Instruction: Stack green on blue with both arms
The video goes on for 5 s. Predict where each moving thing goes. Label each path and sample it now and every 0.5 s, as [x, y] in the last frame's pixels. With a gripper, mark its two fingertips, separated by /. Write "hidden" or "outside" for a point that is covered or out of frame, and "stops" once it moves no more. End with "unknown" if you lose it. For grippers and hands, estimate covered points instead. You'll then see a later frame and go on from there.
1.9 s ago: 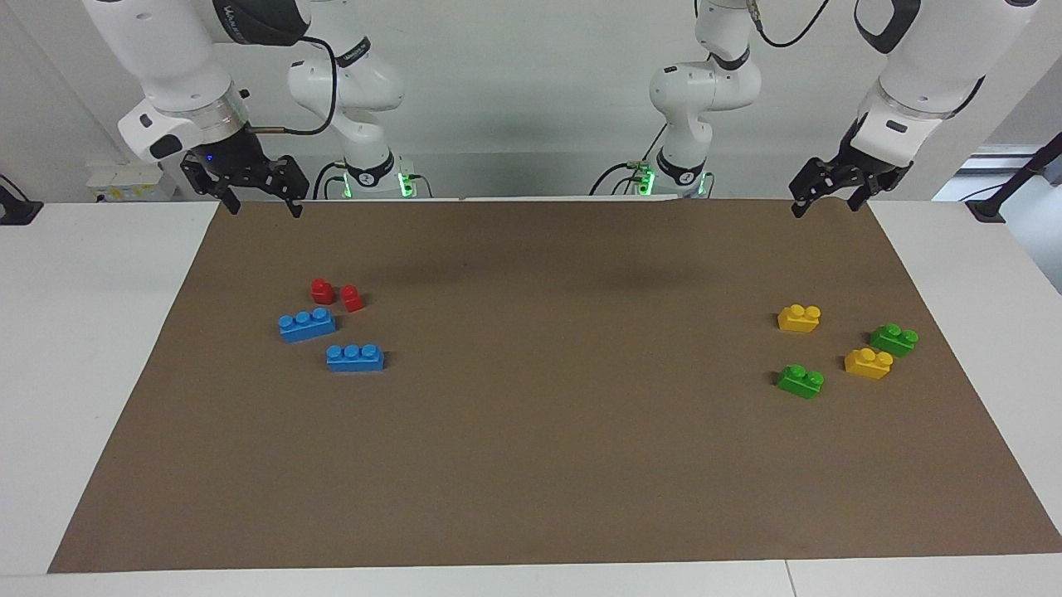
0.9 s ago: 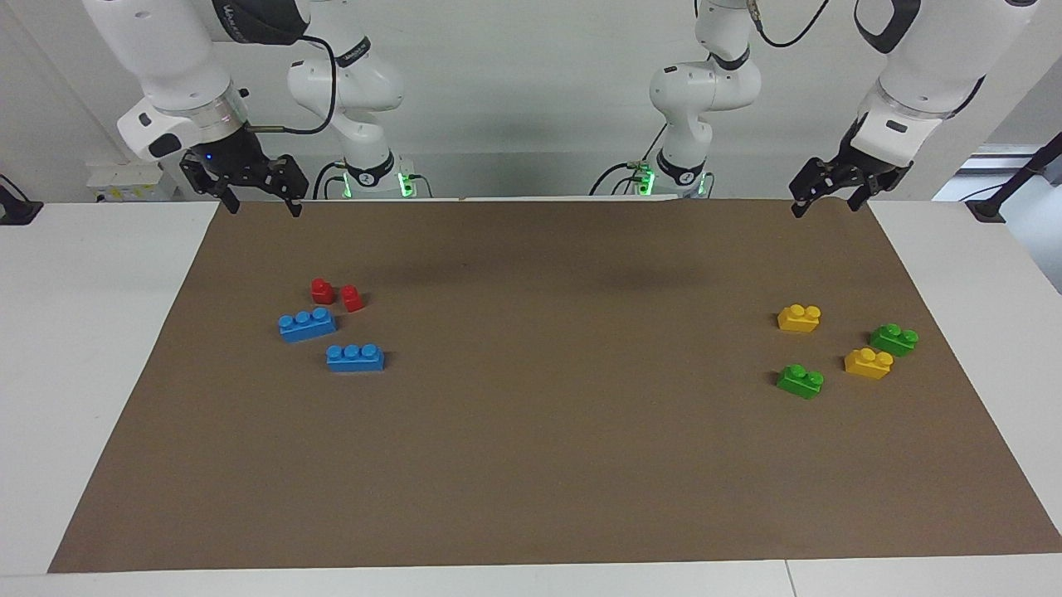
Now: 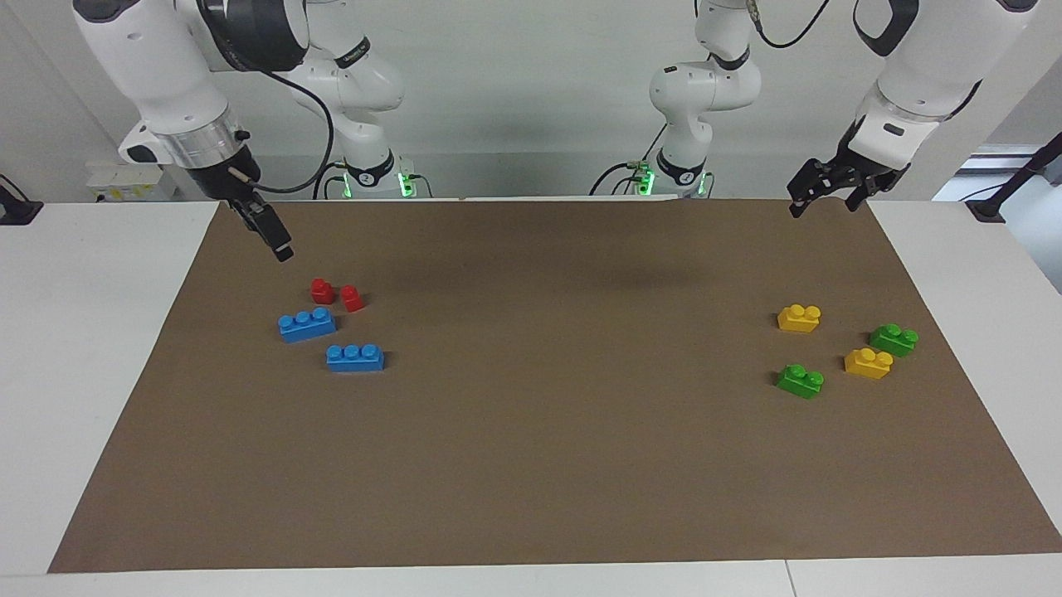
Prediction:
blue toy brick: [355, 358] [355, 358] [355, 358] [355, 358] [355, 358] [355, 358] [355, 358] [355, 358] [354, 361] [425, 352] [521, 337]
robot's left gripper: [799, 212]/[851, 205] [797, 228]/[836, 210] [798, 256]/[825, 230] [818, 307]/[836, 276] [831, 343]/[839, 309] [830, 367]/[830, 329] [827, 389]/[826, 349] [811, 395]/[812, 356] [805, 397]/[806, 359] [807, 395]/[808, 364] [806, 389]/[807, 375]
robot's right gripper: [256, 228]/[285, 257] [278, 263]/[281, 304] [295, 298]/[291, 341] [312, 313]/[306, 356] [322, 322]/[316, 364] [333, 333]/[326, 375] [338, 339]/[330, 379] [347, 352]/[342, 373] [343, 358]/[340, 373] [412, 353]/[412, 368] [523, 328]/[523, 343]

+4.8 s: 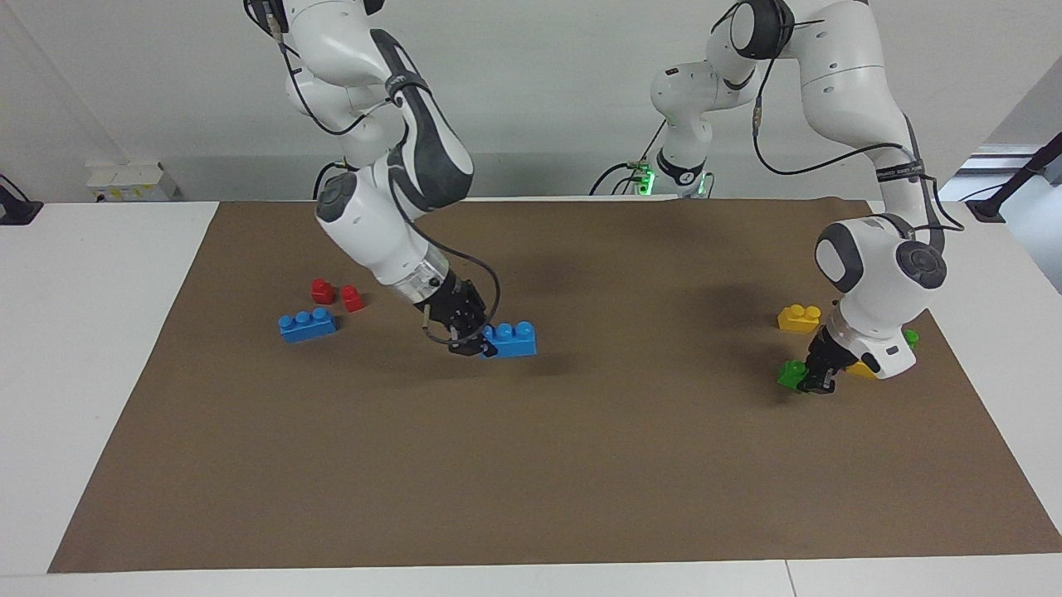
blue toy brick: [509, 340] [546, 330] [572, 326] [570, 334] [570, 334] [569, 333] [568, 333] [567, 334] [565, 336] [560, 340] [558, 342]
green toy brick: [798, 376] [791, 357] [764, 338] [684, 321] [612, 307] [594, 307] [584, 311] [577, 317] [574, 323] [570, 330] [568, 332]
robot's left gripper: [806, 388]/[807, 375] [810, 385]/[811, 372] [780, 350]/[779, 335] [691, 331]/[687, 316] [624, 319]/[620, 305] [601, 318]/[598, 305] [592, 326]/[589, 313] [586, 329]/[582, 317] [585, 334]/[582, 321] [599, 346]/[593, 318] [660, 356]/[648, 321]
robot's right gripper: [493, 339]/[493, 354] [550, 319]/[551, 334] [558, 325]/[560, 340] [557, 332]/[558, 346] [558, 331]/[558, 345] [557, 330]/[557, 343] [556, 330]/[556, 343] [556, 330]/[556, 343] [556, 330]/[556, 344] [549, 337]/[548, 350] [539, 334]/[537, 362]

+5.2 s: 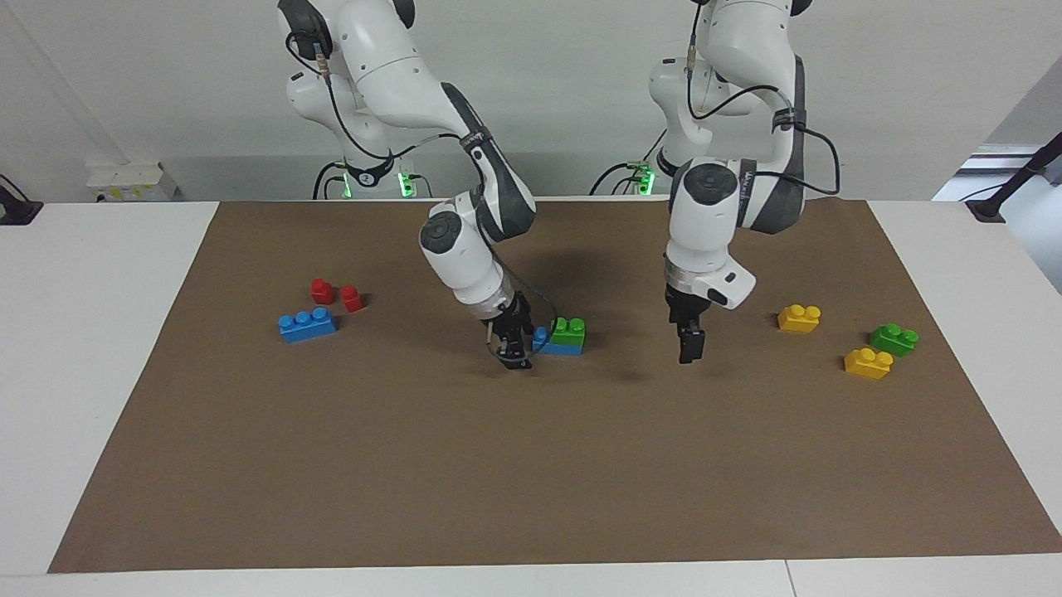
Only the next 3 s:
robot's left gripper: [687, 361]/[676, 324] [741, 362]/[740, 323] [768, 336]/[790, 302] [795, 300]/[836, 276] [782, 249]/[833, 240] [781, 224]/[834, 221] [779, 220]/[833, 219]
robot's right gripper: [533, 337]/[529, 367] [496, 348]/[490, 386] [407, 329]/[423, 363] [316, 288]/[357, 306] [256, 243]/[309, 248] [232, 215]/[289, 222] [232, 218]/[289, 224]

